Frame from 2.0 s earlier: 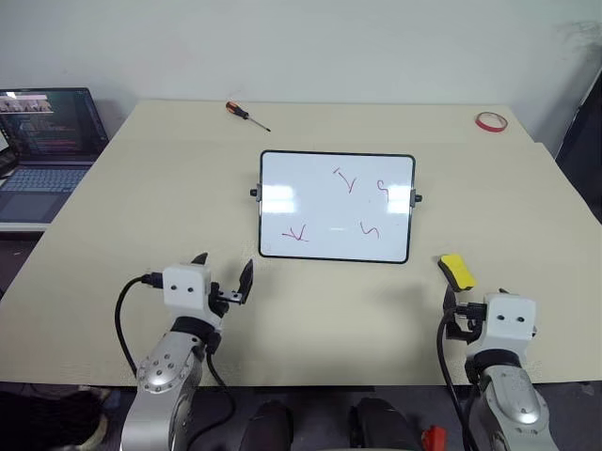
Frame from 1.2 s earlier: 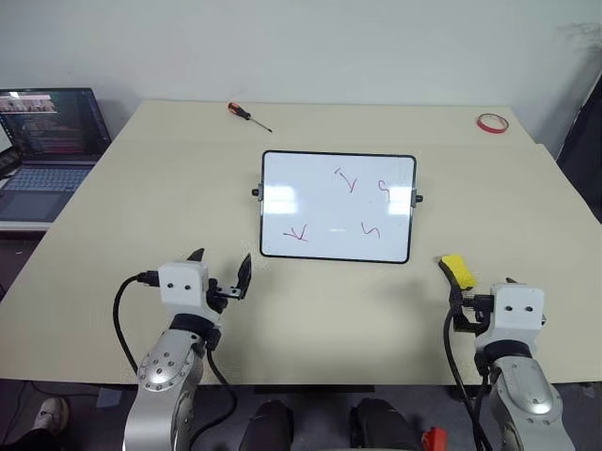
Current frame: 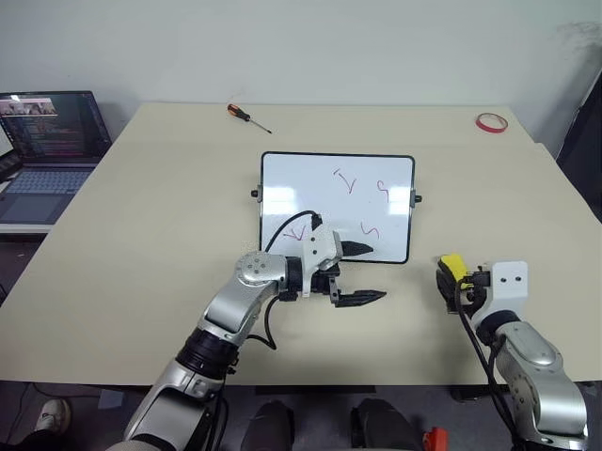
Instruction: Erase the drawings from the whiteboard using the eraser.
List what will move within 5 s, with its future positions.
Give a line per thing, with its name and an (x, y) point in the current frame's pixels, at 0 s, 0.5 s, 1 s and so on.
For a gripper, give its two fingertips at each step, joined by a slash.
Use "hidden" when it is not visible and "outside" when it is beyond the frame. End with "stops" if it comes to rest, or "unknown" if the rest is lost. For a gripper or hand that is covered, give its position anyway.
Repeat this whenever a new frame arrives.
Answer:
yellow and black eraser: (457, 272) (457, 272) (457, 272) (458, 272) (459, 270) (446, 248) (411, 195) (388, 181) (407, 233) (409, 230) (393, 208)
left gripper: (373, 249)/(387, 293) (374, 245)/(388, 289) (374, 245)/(388, 289) (376, 244)/(389, 288) (377, 243)/(390, 286) (364, 229)/(381, 270) (329, 198)/(359, 229) (330, 198)/(359, 228) (332, 200)/(361, 230) (310, 215)/(343, 241) (296, 208)/(332, 230)
right gripper: (437, 270)/(484, 268) (429, 265)/(477, 260) (428, 260)/(475, 256) (436, 261)/(471, 257) (442, 259)/(466, 257) (430, 238)/(454, 236) (396, 191)/(420, 188) (375, 183)/(398, 176) (396, 236)/(418, 227) (394, 229)/(420, 224) (378, 206)/(404, 199)

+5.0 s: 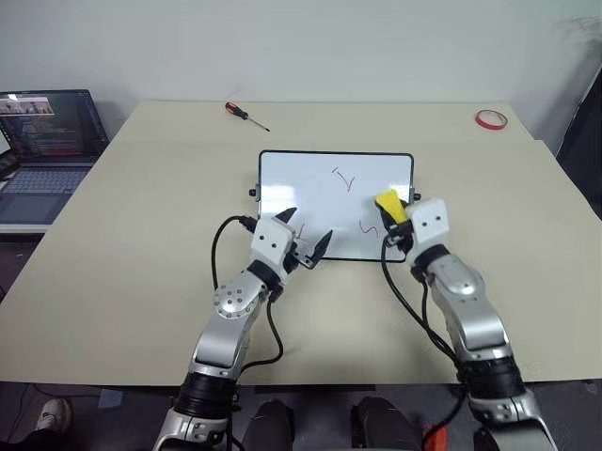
yellow and black eraser: (393, 208) (343, 177) (332, 175) (336, 173) (342, 191) (338, 176) (338, 161) (367, 175) (367, 201) (365, 181) (357, 176)
right gripper: (378, 206)/(404, 199) (330, 178)/(353, 169) (321, 178)/(342, 167) (326, 178)/(346, 166) (332, 196)/(352, 183) (327, 182)/(348, 169) (328, 168)/(348, 154) (357, 181)/(377, 168) (358, 207)/(378, 193) (355, 187)/(375, 173) (347, 182)/(367, 169)

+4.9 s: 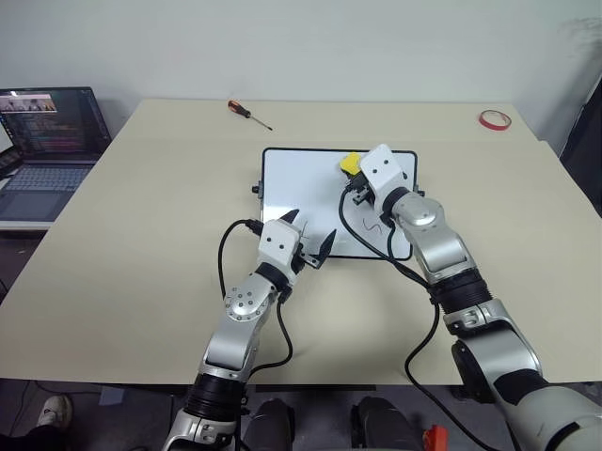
yellow and black eraser: (356, 168) (362, 205) (376, 222) (388, 232) (397, 239) (404, 241) (366, 218) (379, 233) (396, 247) (390, 250) (385, 257)
left gripper: (299, 210)/(336, 229) (300, 207)/(337, 226) (302, 210)/(338, 231) (304, 232)/(335, 258) (305, 250)/(333, 281) (308, 249)/(335, 281) (309, 243)/(337, 275) (308, 243)/(336, 275) (309, 243)/(336, 275) (290, 246)/(320, 273) (273, 249)/(307, 270)
right gripper: (346, 175)/(366, 162) (352, 210)/(373, 197) (365, 226)/(386, 214) (375, 235)/(396, 222) (384, 241)/(404, 227) (390, 242)/(411, 229) (355, 222)/(372, 208) (370, 238)/(386, 223) (387, 253)/(404, 238) (378, 253)/(396, 240) (372, 260)/(389, 247)

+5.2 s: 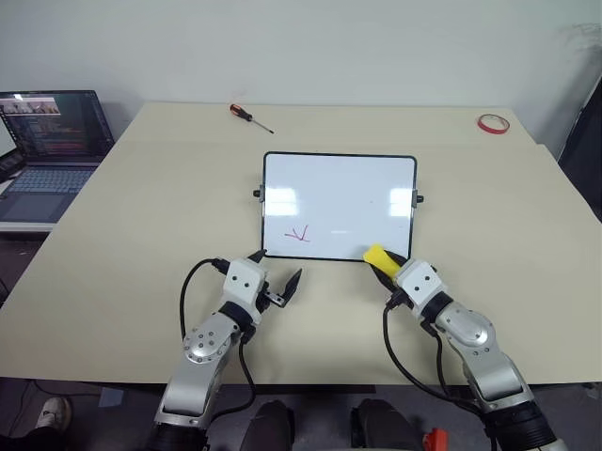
yellow and black eraser: (383, 261) (327, 222) (297, 217) (296, 230) (311, 237) (338, 244) (328, 237) (304, 223) (310, 227) (348, 232) (377, 246)
left gripper: (266, 250)/(302, 269) (265, 235)/(300, 256) (254, 255)/(290, 270) (255, 248)/(290, 263) (257, 244)/(294, 260) (262, 241)/(297, 257) (264, 241)/(299, 258) (266, 243)/(301, 260) (267, 243)/(303, 260) (270, 239)/(305, 256) (286, 237)/(317, 257)
right gripper: (370, 264)/(387, 251) (316, 227)/(330, 210) (288, 224)/(298, 205) (288, 238)/(296, 220) (304, 245)/(310, 226) (331, 252)/(335, 233) (320, 244)/(326, 225) (296, 230)/(304, 211) (304, 235)/(309, 216) (341, 240)/(349, 222) (366, 251)/(380, 235)

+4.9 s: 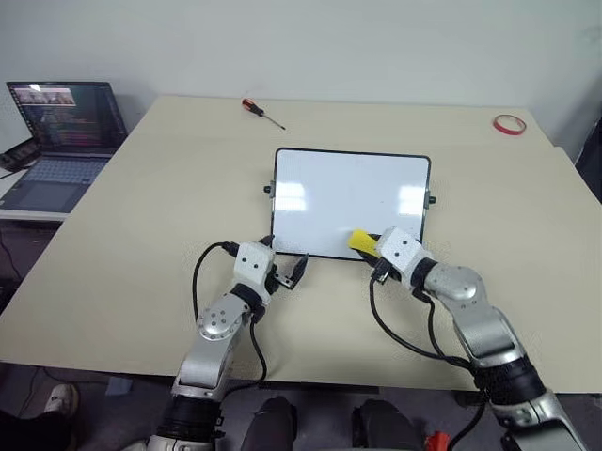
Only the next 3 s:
yellow and black eraser: (367, 244) (416, 252) (465, 259) (465, 263) stops
left gripper: (275, 235)/(309, 253) (330, 243)/(350, 274) (386, 252)/(392, 296) (382, 252)/(388, 296) (378, 252)/(384, 296) (313, 239)/(333, 272) (227, 224)/(264, 242)
right gripper: (357, 251)/(370, 234) (402, 252)/(421, 241) (448, 253)/(473, 248) (447, 257)/(479, 251) (448, 259)/(488, 253) (460, 258)/(508, 257) (476, 259)/(529, 265)

